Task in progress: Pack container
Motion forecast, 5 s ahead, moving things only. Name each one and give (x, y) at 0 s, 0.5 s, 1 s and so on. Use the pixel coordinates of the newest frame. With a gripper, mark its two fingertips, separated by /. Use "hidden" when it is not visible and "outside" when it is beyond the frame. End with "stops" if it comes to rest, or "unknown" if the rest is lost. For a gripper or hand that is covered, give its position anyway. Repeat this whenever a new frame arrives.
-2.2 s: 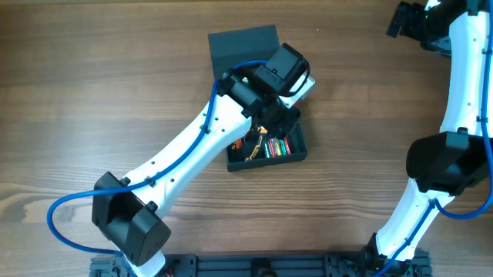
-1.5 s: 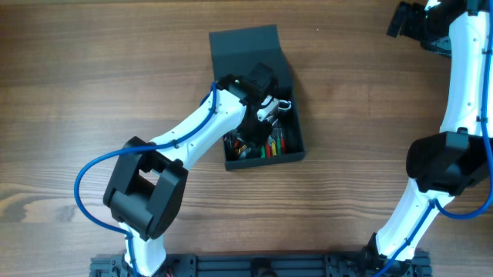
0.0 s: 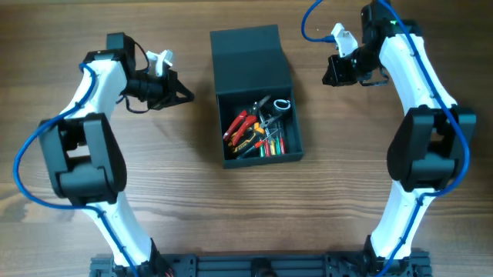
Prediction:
dark green box with hinged lid: (255, 96) (255, 96) (255, 96) (255, 96) (254, 92) (254, 97) (258, 117) (260, 125) stops
robot's left gripper: (194, 97)/(194, 97) (201, 93)/(201, 93) (217, 89)/(217, 89) (222, 87)/(222, 87) (224, 84)/(224, 84) (222, 73)/(222, 73) (253, 96)/(253, 96) (256, 136)/(256, 136) (237, 115)/(237, 115) (173, 82)/(212, 71) (173, 82)/(212, 71)
robot's right gripper: (325, 82)/(325, 82) (301, 64)/(301, 64) (290, 71)/(291, 71) (289, 81)/(289, 81) (283, 61)/(283, 61) (287, 48)/(287, 48) (298, 65)/(298, 65) (318, 79)/(318, 79) (323, 79)/(333, 78) outside outside

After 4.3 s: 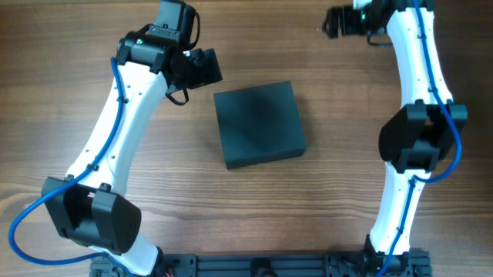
robot's left gripper: (178, 84)/(215, 74) (173, 82)/(212, 71) (173, 82)/(212, 71) (173, 82)/(212, 71) (173, 82)/(212, 71) (173, 82)/(212, 71) (173, 82)/(212, 71) (170, 73)/(209, 61) outside/(25, 24) (81, 140)/(114, 122) (112, 147)/(142, 135)
robot's right gripper: (324, 24)/(357, 21) outside outside (386, 91)/(459, 64) (349, 138)/(397, 126) (348, 140)/(393, 131) (342, 146)/(383, 138) stops

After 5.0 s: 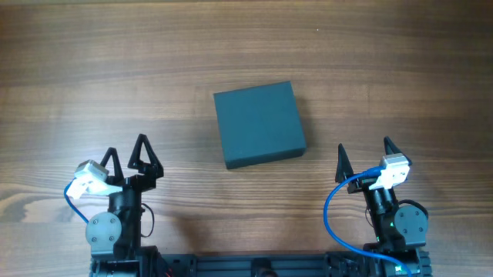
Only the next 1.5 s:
robot's left gripper: (112, 147)/(142, 135) (123, 151)/(152, 140) (124, 150)/(163, 147) (127, 147)/(170, 151)

